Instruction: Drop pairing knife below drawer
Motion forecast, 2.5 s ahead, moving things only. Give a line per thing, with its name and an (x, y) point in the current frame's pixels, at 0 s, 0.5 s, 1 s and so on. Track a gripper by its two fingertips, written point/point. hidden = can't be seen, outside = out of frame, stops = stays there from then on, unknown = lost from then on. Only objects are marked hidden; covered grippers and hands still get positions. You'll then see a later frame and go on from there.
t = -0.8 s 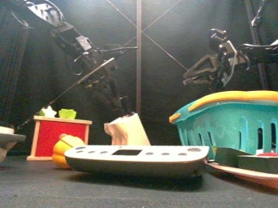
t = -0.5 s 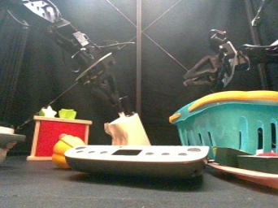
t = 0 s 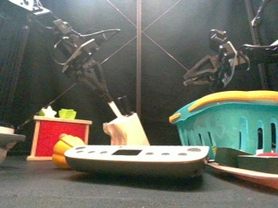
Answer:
black-handled paring knife: (113, 105) (101, 93) (87, 103) (74, 112) (58, 130) (40, 159)
left gripper: (108, 93)/(104, 96) (94, 80)/(91, 83) (80, 87)/(76, 90) (66, 95)/(62, 98) (55, 103)/(50, 108) (50, 112)/(43, 122)

